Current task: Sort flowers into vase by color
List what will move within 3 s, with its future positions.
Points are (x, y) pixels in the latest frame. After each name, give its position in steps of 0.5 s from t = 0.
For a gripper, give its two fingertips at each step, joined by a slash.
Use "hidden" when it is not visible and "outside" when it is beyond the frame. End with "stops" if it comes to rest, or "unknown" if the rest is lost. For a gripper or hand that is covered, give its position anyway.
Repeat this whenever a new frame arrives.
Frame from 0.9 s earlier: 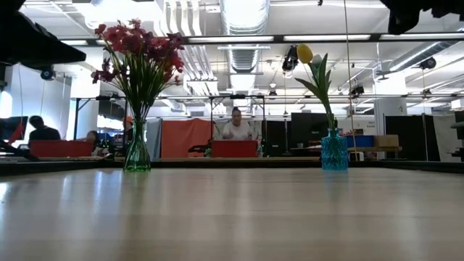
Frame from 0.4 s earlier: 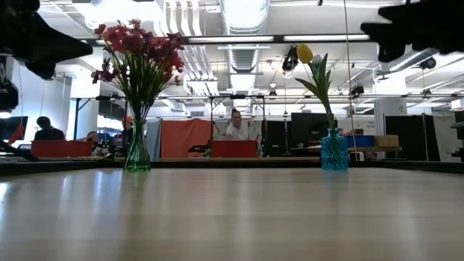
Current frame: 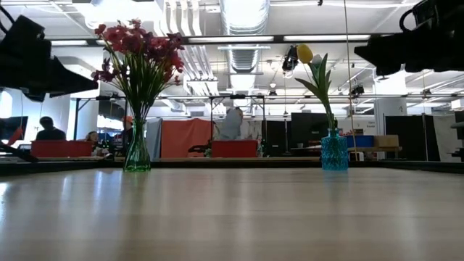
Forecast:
robot's right gripper: (365, 50)/(353, 57) (364, 68)/(352, 75) stops

